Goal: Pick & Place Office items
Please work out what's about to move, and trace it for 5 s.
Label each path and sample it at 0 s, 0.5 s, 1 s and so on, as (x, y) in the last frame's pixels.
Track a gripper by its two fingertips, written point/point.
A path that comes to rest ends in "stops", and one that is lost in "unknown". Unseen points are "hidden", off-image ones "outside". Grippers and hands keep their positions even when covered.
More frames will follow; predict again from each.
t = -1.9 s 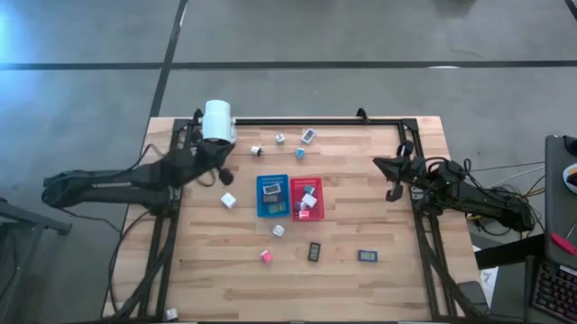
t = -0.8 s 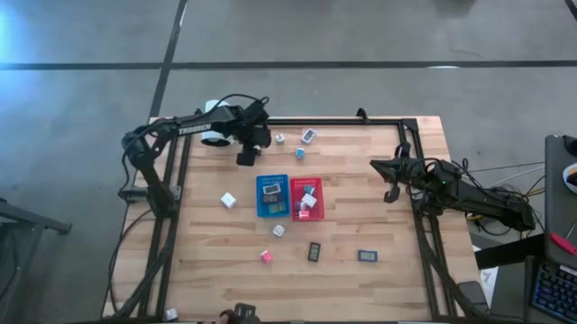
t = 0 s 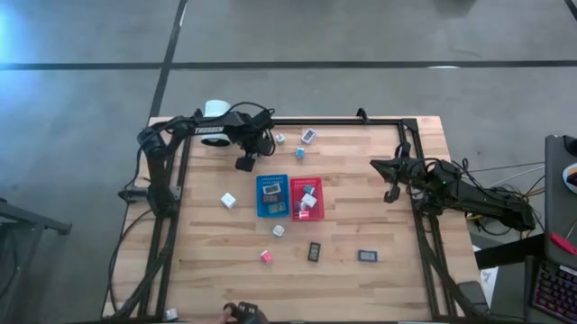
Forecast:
small white charger plug: (256, 151) hidden (255, 148) (246, 155) (235, 164) (235, 171) (237, 172) (241, 172) (244, 172) (249, 172) (256, 171)
robot's left gripper: (258, 146)/(252, 161) (254, 153)/(251, 161) (249, 146)/(249, 152) (245, 148)/(248, 155) (235, 159)/(237, 166) (240, 169)/(240, 177) (241, 170)/(241, 177) (245, 169)/(245, 177) (248, 171)/(248, 178) (248, 167)/(249, 175) (252, 165)/(253, 172)

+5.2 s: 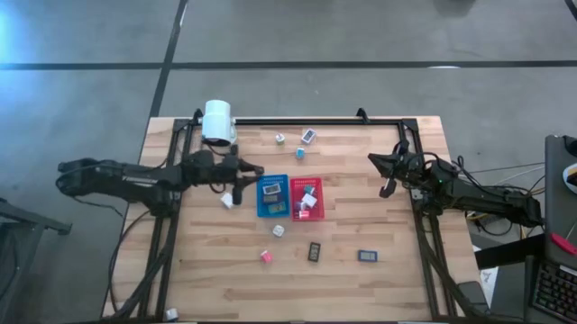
small white charger plug: (259, 171) (299, 192) (309, 202) (313, 209) stops
robot's left gripper: (263, 170)/(264, 177) (303, 190)/(302, 198) (311, 200)/(310, 207) (312, 195)/(311, 211) (284, 185)/(281, 201) (247, 180)/(247, 180) (246, 180)/(246, 180) (240, 180)/(240, 180) (234, 177)/(234, 178) stops

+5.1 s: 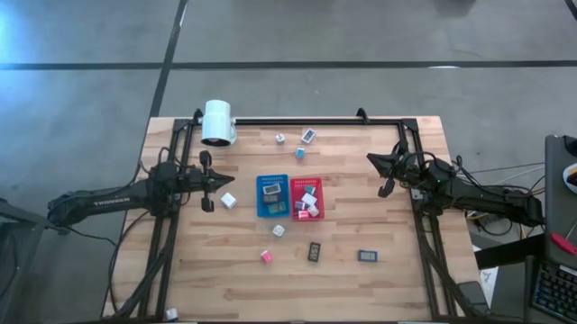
robot's left gripper: (235, 179)/(235, 179) (235, 183)/(235, 184) (232, 178)/(232, 179) (232, 176)/(232, 176) (232, 167)/(232, 168) (233, 170)/(233, 170) (234, 166)/(234, 166) (235, 169)/(235, 169) (235, 169)/(235, 170) (235, 173)/(236, 174) (236, 180)/(236, 180)
robot's right gripper: (367, 156)/(367, 155) (368, 155)/(368, 155) (368, 155)/(368, 155) (366, 155)/(366, 155) (363, 158)/(363, 158) (359, 160)/(359, 160) (350, 167)/(350, 167) (336, 174)/(336, 174) (335, 182)/(335, 182) (365, 214)/(365, 214) (377, 254)/(377, 243)

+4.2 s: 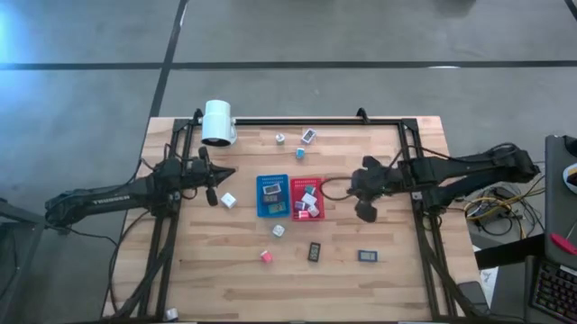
blue digital clock: (368, 256) hidden hidden hidden hidden hidden (332, 247) (344, 213) (361, 189) (363, 186) (357, 187)
robot's left gripper: (235, 170)/(235, 171) (236, 174)/(236, 175) (236, 182)/(236, 183) (236, 183)/(236, 184) (236, 184)/(236, 184) (236, 184)/(236, 184) (235, 184)/(236, 185) (235, 186)/(236, 187) (235, 186)/(236, 187) (236, 185)/(236, 185) (235, 174)/(235, 174)
robot's right gripper: (348, 193)/(348, 193) (371, 236)/(371, 234) (375, 258)/(374, 243) (372, 264)/(371, 247) (371, 264)/(371, 249) (369, 265)/(369, 257) (342, 264)/(339, 255) (342, 215)/(340, 206) (358, 193)/(358, 184) (364, 192)/(364, 183) (357, 191)/(357, 182)

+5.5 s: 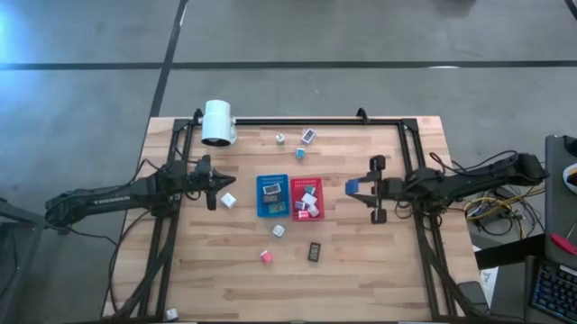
blue digital clock: (352, 187) (336, 190) (324, 192) (311, 195) (289, 196) (273, 200) (272, 204) stops
robot's right gripper: (348, 193)/(348, 183) (330, 195)/(330, 186) (320, 197)/(320, 188) (311, 201)/(310, 192) (287, 200)/(287, 191) (273, 204)/(273, 196) (272, 205)/(271, 192) (299, 185)/(299, 173) (355, 168)/(355, 168) (358, 175)/(358, 175) (367, 169)/(367, 168)

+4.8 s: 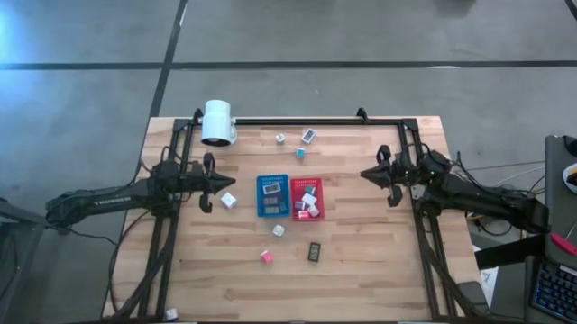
robot's left gripper: (236, 181)/(236, 181) (234, 175)/(234, 175) stops
robot's right gripper: (360, 174)/(360, 173) (378, 166)/(378, 166) (374, 163)/(374, 163) (371, 168)/(371, 168) (370, 166)/(370, 166) (370, 166)/(370, 166) (370, 164)/(370, 164) (370, 164)/(370, 164) (367, 165)/(367, 165) (363, 165)/(363, 165) (362, 165)/(362, 165)

